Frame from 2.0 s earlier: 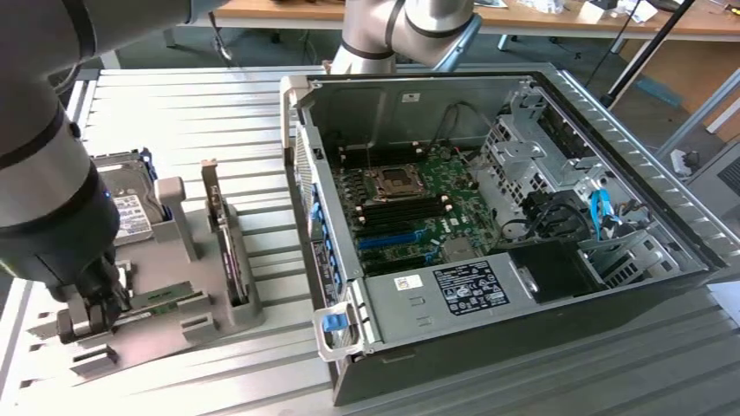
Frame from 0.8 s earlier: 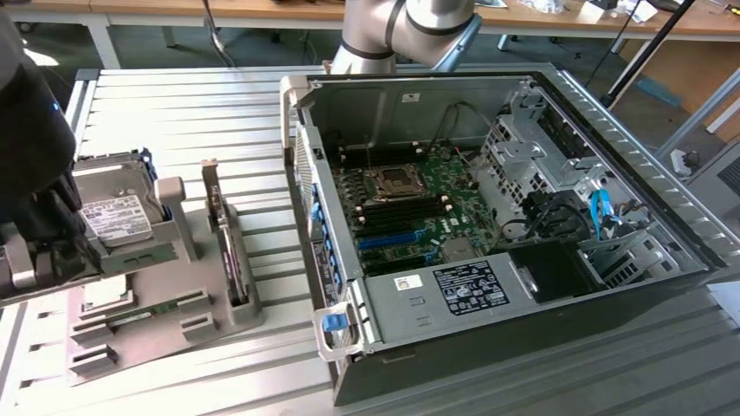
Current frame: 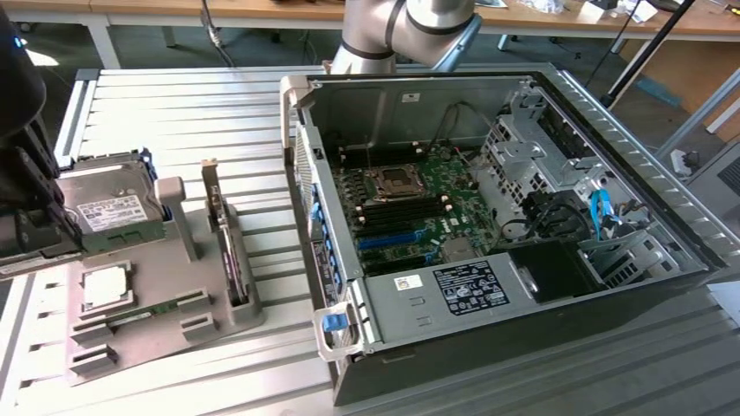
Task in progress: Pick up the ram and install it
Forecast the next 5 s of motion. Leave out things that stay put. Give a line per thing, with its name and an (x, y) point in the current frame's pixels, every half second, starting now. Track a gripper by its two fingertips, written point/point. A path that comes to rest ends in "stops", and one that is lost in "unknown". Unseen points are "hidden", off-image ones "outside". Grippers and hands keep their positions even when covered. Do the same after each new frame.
green RAM stick: (43, 255) (37, 244) (50, 239) (73, 235) (117, 231) (161, 228) (192, 225) (227, 220) (256, 218) (287, 215) (310, 212)
gripper: (64, 241)/(65, 244) (53, 228)/(53, 231) (53, 227)/(53, 230) (89, 223)/(89, 226) (124, 219)/(124, 222) (161, 215)/(161, 218) (203, 211)/(204, 214) (233, 208)/(233, 210) (262, 204)/(263, 207) (294, 200)/(295, 203) (322, 197)/(323, 199)

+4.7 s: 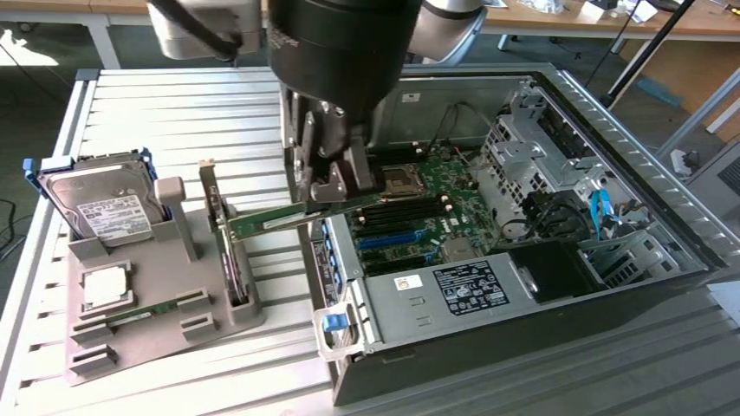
green RAM stick: (299, 214) (318, 210) (343, 207) (372, 202) (397, 199) (421, 196) (443, 194) (453, 191) (464, 189) (474, 187) (484, 185)
gripper: (305, 199)/(306, 201) (336, 195)/(338, 197) (364, 192)/(365, 194) (389, 189)/(390, 191) (416, 185)/(418, 187) (439, 183)/(440, 185) (460, 180)/(461, 183) (463, 180)/(465, 182) (464, 180)/(465, 183) (479, 179)/(480, 181) (501, 171)/(503, 173)

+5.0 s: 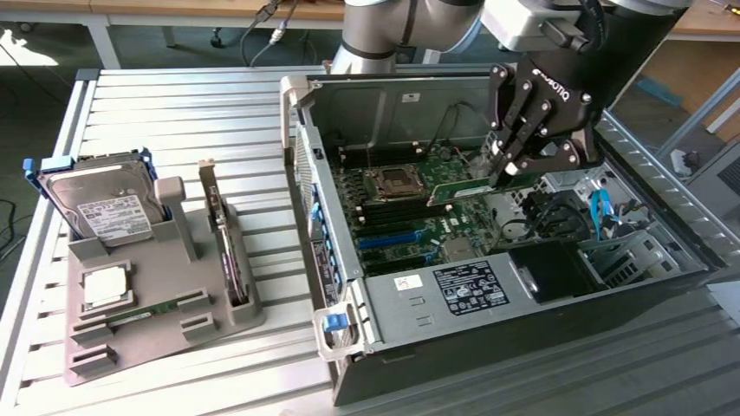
green RAM stick: (484, 185) (485, 174) (485, 163) (485, 152) (485, 144) (482, 142) (480, 139) (477, 141) (473, 146) (470, 151) (467, 156)
gripper: (501, 171)/(503, 173) (504, 163)/(506, 164) (508, 153)/(510, 154) (504, 140)/(505, 142) (494, 126)/(495, 128) (490, 121)/(491, 122) (490, 121)/(491, 122) (490, 121)/(491, 122) (484, 127)/(485, 129) (478, 134)/(479, 136) (475, 142)/(476, 143)

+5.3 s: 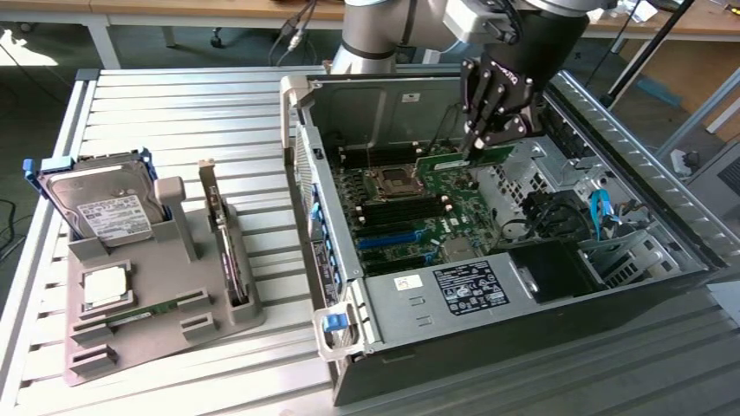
green RAM stick: (465, 159) (462, 166) (458, 173) (454, 180) (449, 185) (441, 191) (432, 196) (426, 201) (421, 206) (419, 209) (416, 211)
gripper: (474, 145)/(475, 146) (473, 151)/(474, 152) (470, 157)/(471, 159) (463, 165)/(464, 167) (459, 171)/(460, 173) (455, 177)/(456, 178) (447, 182)/(448, 184) (436, 187)/(436, 189) (432, 192)/(433, 194) (430, 197)/(431, 198) (426, 198)/(427, 200)

